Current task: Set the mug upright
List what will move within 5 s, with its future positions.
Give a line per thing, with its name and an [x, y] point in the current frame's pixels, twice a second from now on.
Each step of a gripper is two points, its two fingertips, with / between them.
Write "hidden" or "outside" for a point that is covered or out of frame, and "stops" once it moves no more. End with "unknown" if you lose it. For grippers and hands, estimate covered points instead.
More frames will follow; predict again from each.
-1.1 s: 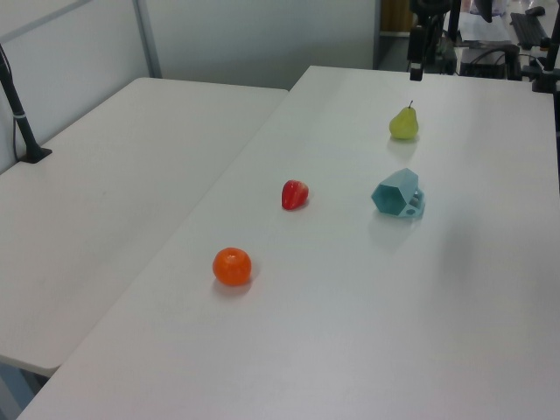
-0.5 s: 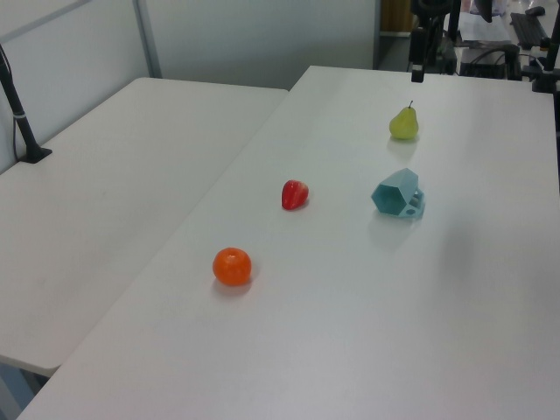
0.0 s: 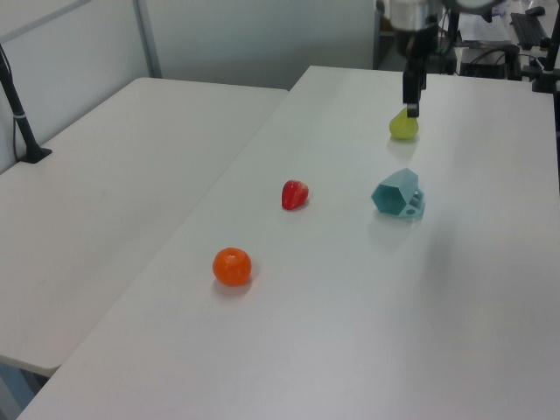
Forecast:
teal hexagonal mug: [399, 193] [399, 193] [399, 194] [400, 194] [402, 190] [404, 174] [400, 172] [378, 199] [376, 219] stops
gripper: [422, 88]/[414, 113] [410, 128]/[404, 163] [406, 161]/[402, 198] [409, 165]/[407, 196] [407, 169]/[406, 185] [408, 163]/[407, 166] [406, 158]/[406, 161] [374, 195]/[374, 197] [373, 207]/[373, 212] [383, 168]/[386, 185] [417, 79]/[411, 97]

